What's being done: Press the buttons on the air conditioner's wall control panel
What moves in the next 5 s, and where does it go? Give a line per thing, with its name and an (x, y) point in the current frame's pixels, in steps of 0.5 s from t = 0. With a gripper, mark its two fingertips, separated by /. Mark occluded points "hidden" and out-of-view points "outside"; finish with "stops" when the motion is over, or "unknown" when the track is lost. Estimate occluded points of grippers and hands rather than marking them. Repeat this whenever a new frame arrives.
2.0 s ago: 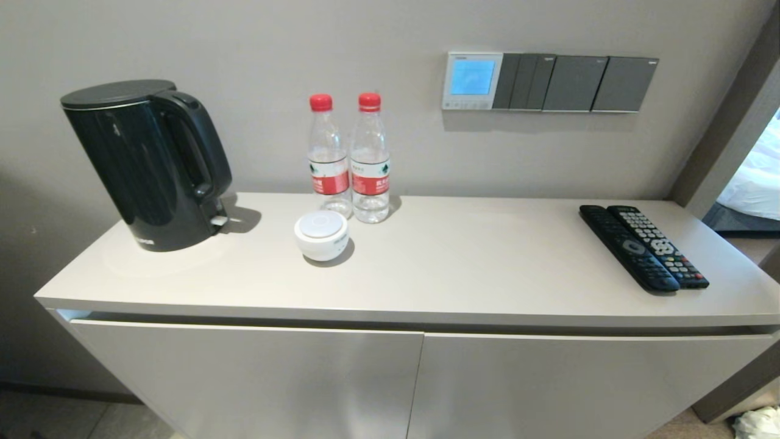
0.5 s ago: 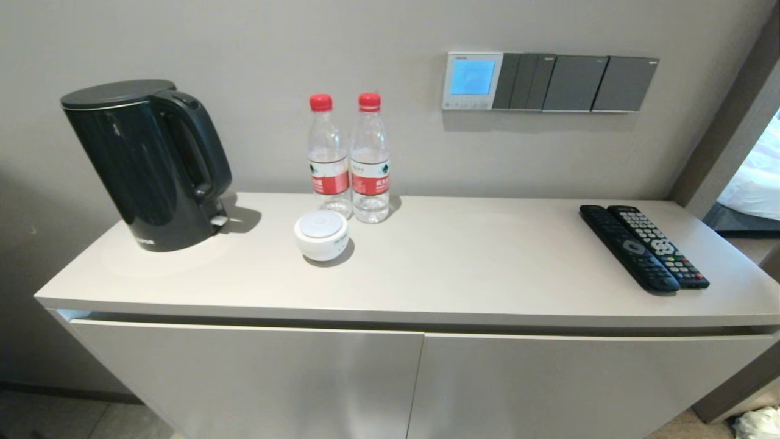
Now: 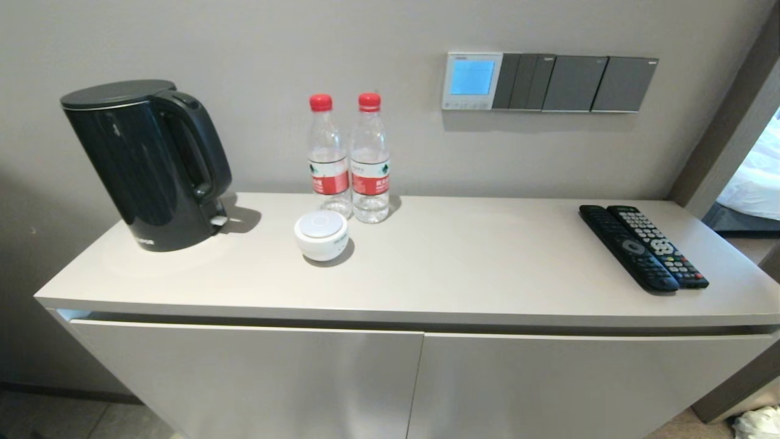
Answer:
robot's right gripper: outside outside (669, 107)/(672, 107) (581, 86)/(584, 86) (525, 87)/(527, 88) (509, 80)/(511, 80) (499, 93)/(501, 93) (492, 97)/(494, 98) stops

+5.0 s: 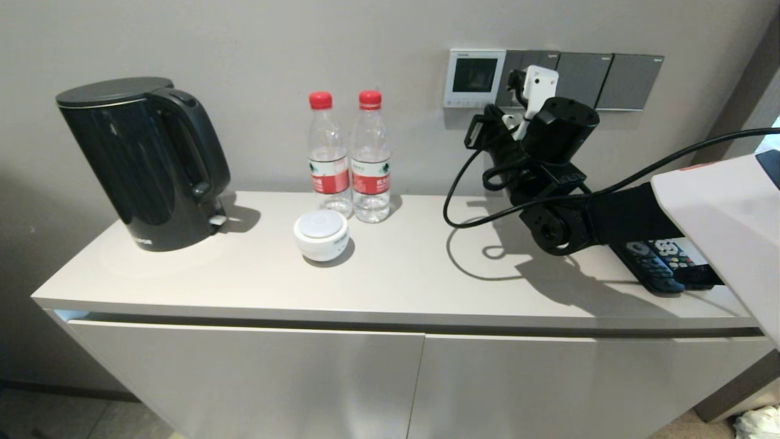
robot's right gripper: (489, 102)/(491, 102) (489, 100)/(491, 100) (487, 101)/(489, 101) (478, 92)/(480, 92) (476, 91)/(478, 91) (470, 99)/(472, 99) stops

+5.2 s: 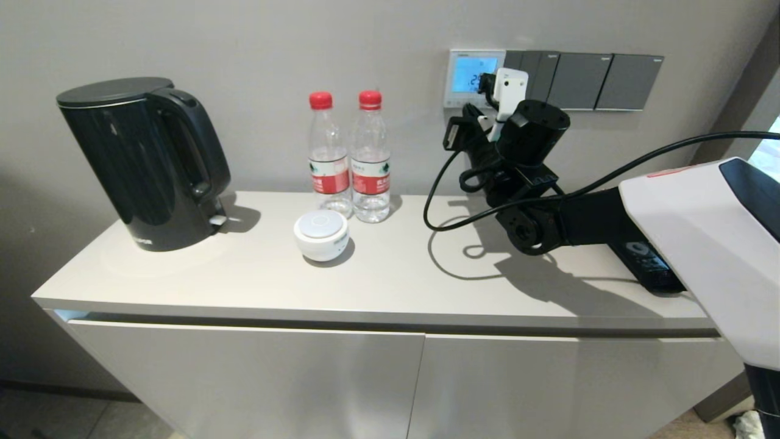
robot's right gripper: (467, 102)/(469, 102) (470, 101)/(472, 101) (469, 105)/(471, 105) (471, 102)/(473, 102) (469, 105)/(471, 105) (472, 99)/(473, 99) (470, 98)/(472, 98) (469, 104)/(471, 104) (468, 104)/(470, 104) (468, 105)/(470, 105) (494, 76)/(496, 76)

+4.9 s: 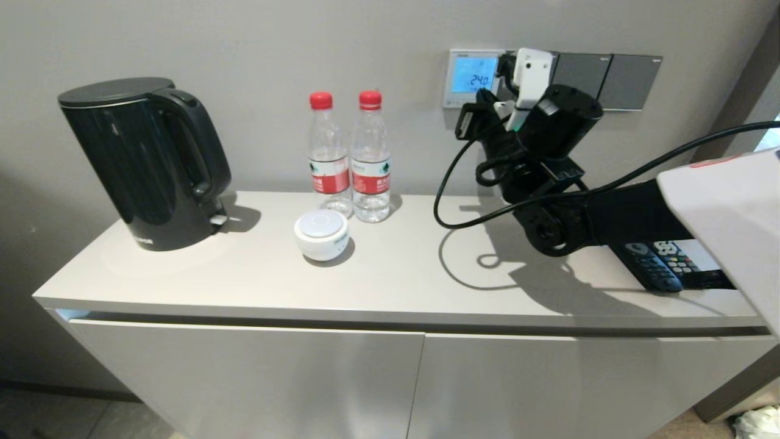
robot's right gripper: (482, 87)/(484, 88) (544, 59)/(546, 59) (700, 85)/(703, 85) outside outside outside outside outside stops

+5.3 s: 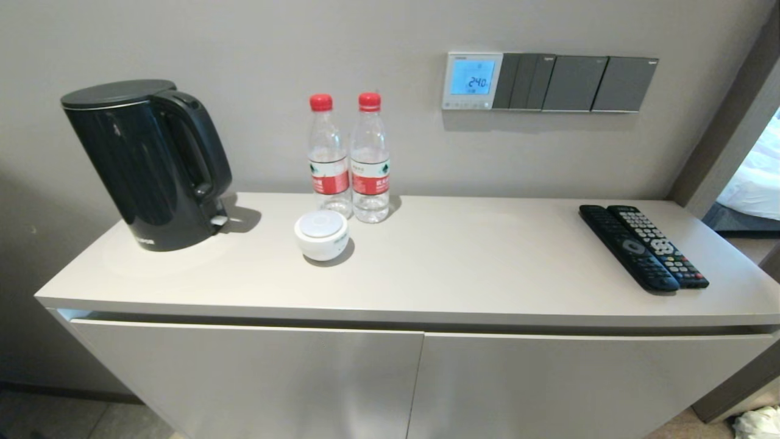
robot's right gripper: outside outside outside outside outside outside outside outside outside (704, 136)/(707, 136) (610, 86)/(612, 86)

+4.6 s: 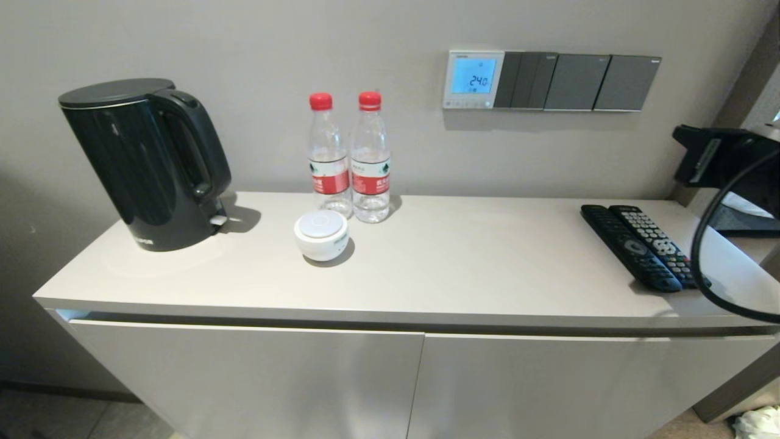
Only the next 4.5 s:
robot's right gripper: (678, 125)/(681, 125) (596, 83)/(598, 83) (554, 84)/(557, 84) (521, 93)/(523, 93) (509, 94)/(511, 94) (502, 101)/(504, 102) stops

